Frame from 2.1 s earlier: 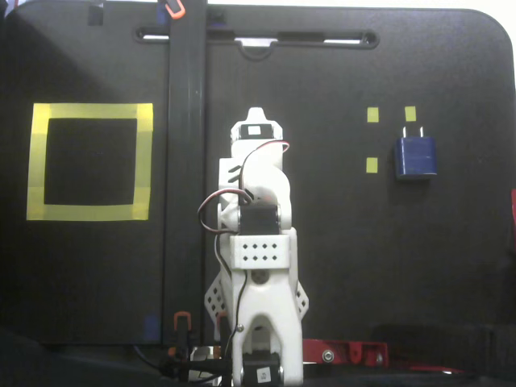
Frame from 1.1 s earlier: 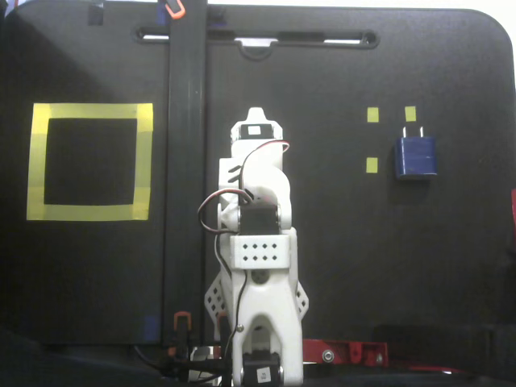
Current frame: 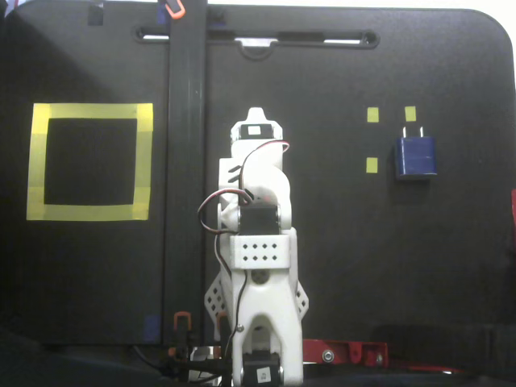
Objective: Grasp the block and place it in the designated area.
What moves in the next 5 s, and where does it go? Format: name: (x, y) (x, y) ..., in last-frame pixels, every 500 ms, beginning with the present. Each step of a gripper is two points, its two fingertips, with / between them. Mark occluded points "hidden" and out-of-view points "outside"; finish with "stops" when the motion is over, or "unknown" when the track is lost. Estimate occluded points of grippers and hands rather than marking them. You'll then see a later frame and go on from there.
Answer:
gripper: (256, 108)/(256, 107) (256, 104)/(256, 104) (262, 49)/(262, 49) (267, 42)/(267, 42) (338, 57)/(338, 56) (412, 104)/(412, 104) (438, 123)/(438, 123) (459, 104)/(459, 104) (472, 94)/(472, 94) (451, 119)/(451, 119) (445, 140)/(445, 140)

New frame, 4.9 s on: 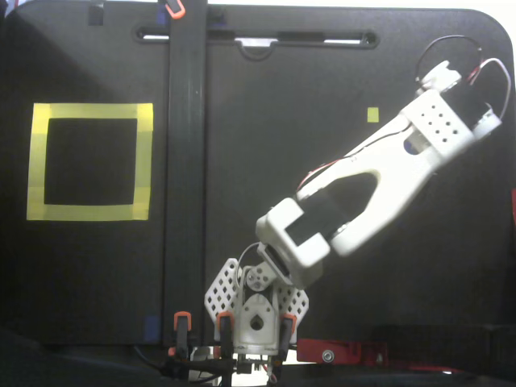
gripper: (445, 139)/(445, 139) (445, 142)/(445, 142) (457, 138)/(457, 138) (444, 137)/(444, 137) (438, 145)/(438, 145) (450, 141)/(435, 141) (456, 139)/(401, 136) (460, 143)/(405, 143) (458, 149)/(405, 149) (451, 152)/(399, 152) (446, 154)/(395, 154)

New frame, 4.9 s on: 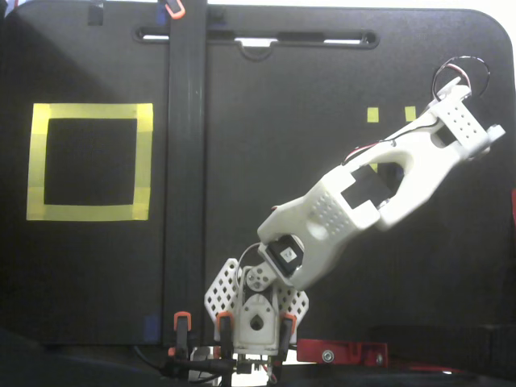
gripper: (446, 154)/(395, 154) (447, 154)/(406, 154) (447, 153)/(410, 153) (446, 153)/(409, 153) (457, 141)/(419, 140) (457, 133)/(418, 129) (453, 132)/(414, 126) (433, 109)/(394, 101) (361, 69)/(324, 60) (281, 45)/(244, 37) (191, 57)/(152, 51)

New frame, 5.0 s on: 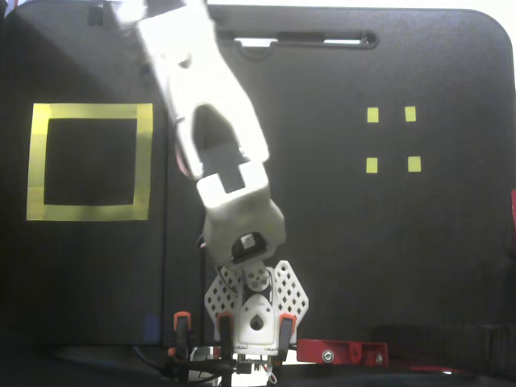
blue charger block: hidden (111, 96) (86, 122) (80, 136) (90, 145) (96, 148) stops
gripper: (191, 57)/(152, 51) (133, 91)/(94, 87) (99, 124)/(59, 123) (99, 131)/(60, 132) (112, 141)/(76, 141) (117, 148)/(82, 149) (117, 148)/(79, 149) (119, 148)/(68, 151) (118, 141)/(65, 144) (113, 127)/(54, 129) (113, 127)/(55, 129)

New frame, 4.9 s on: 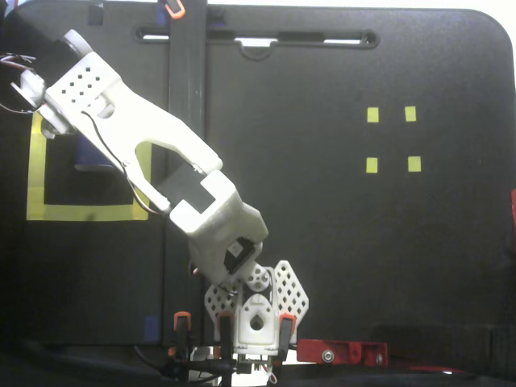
gripper: (113, 127)/(53, 129) (111, 124)/(104, 124) (107, 118)/(106, 118) (102, 104)/(102, 104) (117, 97)/(117, 96) (218, 52)/(218, 52) (279, 41)/(279, 41) (277, 19)/(277, 19) (273, 9)/(273, 9) (266, 32)/(266, 32) (265, 67)/(265, 67)

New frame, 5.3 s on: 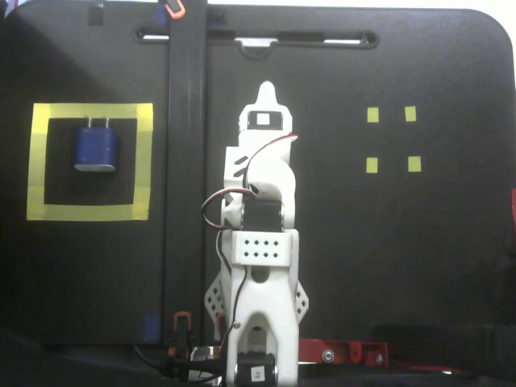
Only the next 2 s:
gripper: (268, 78)/(268, 78) (267, 96)/(267, 96) (266, 106)/(266, 106) stops

